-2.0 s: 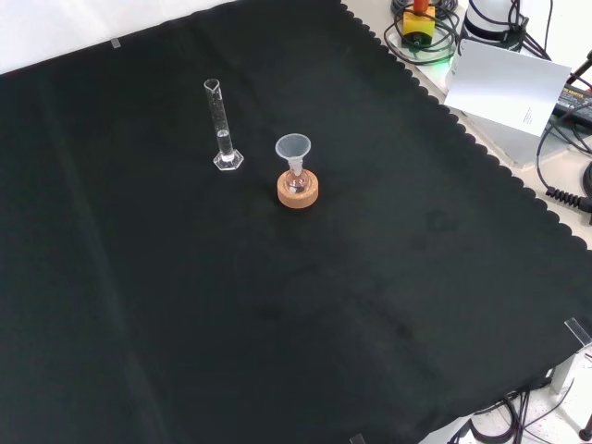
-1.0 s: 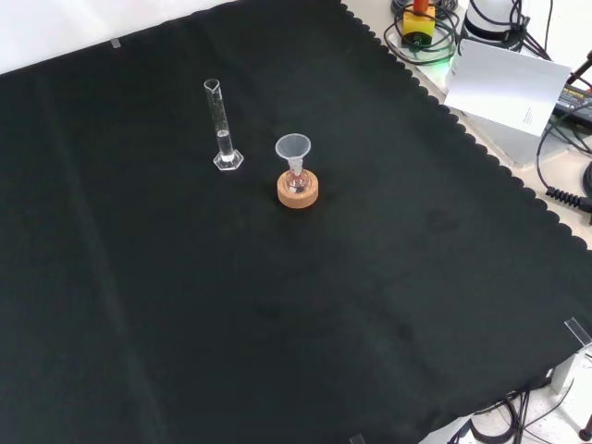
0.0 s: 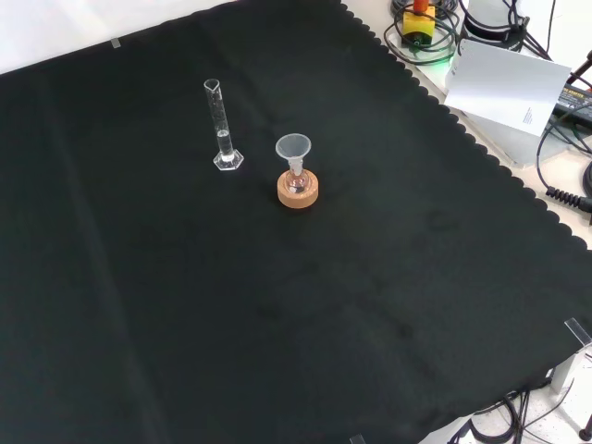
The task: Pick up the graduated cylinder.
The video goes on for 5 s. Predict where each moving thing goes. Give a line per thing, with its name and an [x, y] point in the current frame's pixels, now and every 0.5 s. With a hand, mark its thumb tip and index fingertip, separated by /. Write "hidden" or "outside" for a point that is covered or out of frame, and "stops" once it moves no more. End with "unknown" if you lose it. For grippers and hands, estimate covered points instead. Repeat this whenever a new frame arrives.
white five-fingered robot hand: outside outside [216, 30]/[163, 18] outside outside outside [235, 89]/[183, 80] [237, 98]/[185, 92] [238, 108]/[188, 103] [239, 116]/[190, 112] [236, 117]/[191, 115]

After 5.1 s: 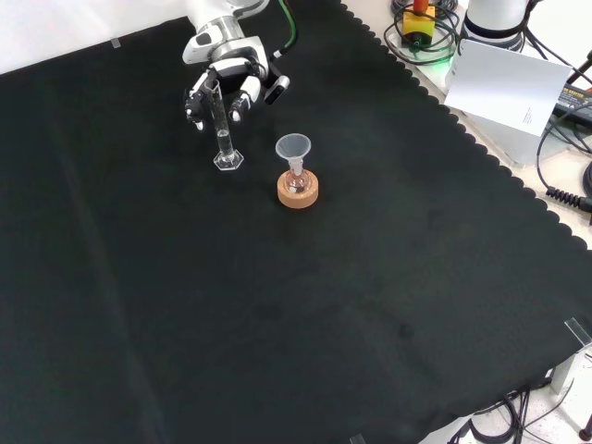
glass graduated cylinder: [221, 127] [221, 127] [221, 127] [221, 127] [221, 127] [221, 126] [220, 126] [220, 126] [220, 125] [219, 120] [218, 105]
white five-fingered robot hand: [235, 117]/[191, 116] [236, 121]/[193, 120] [236, 124]/[196, 124] [236, 127]/[198, 127] [235, 128]/[198, 128] [234, 126]/[197, 126] [232, 125]/[196, 124] [232, 126]/[197, 126] [231, 127]/[199, 127] [230, 123]/[202, 122] [228, 111]/[202, 109]

